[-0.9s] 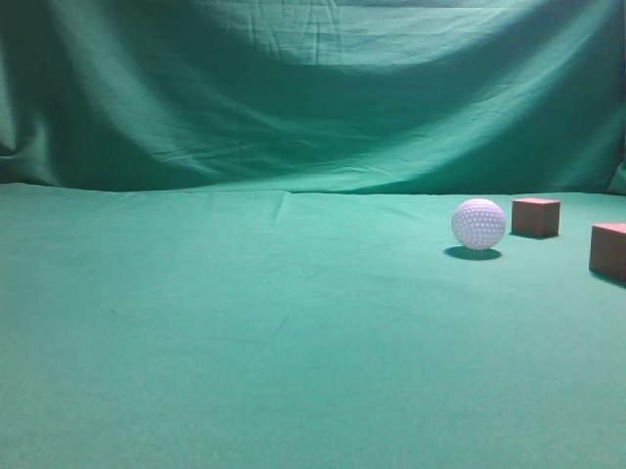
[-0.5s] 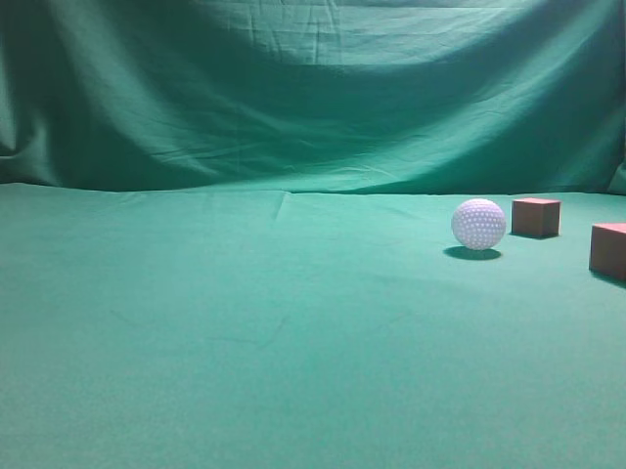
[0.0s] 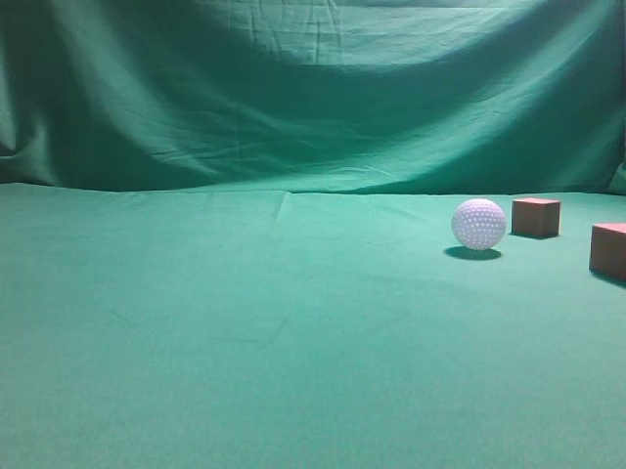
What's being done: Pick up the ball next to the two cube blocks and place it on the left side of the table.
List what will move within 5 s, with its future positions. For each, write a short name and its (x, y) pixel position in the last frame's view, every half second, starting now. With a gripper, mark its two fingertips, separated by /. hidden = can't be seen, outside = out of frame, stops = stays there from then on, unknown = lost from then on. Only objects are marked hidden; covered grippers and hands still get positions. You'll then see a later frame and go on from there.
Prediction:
white golf ball: (478, 225) (478, 225) (478, 225) (479, 225) (480, 224) (485, 223) (353, 110) (42, 129) (20, 187) (16, 215) (18, 216)
robot's right gripper: outside outside outside (615, 41)/(615, 41) (465, 173)/(530, 175) (456, 235)/(489, 234) (346, 131)/(375, 138) (5, 124)/(46, 134) outside/(18, 207) outside/(41, 162) outside

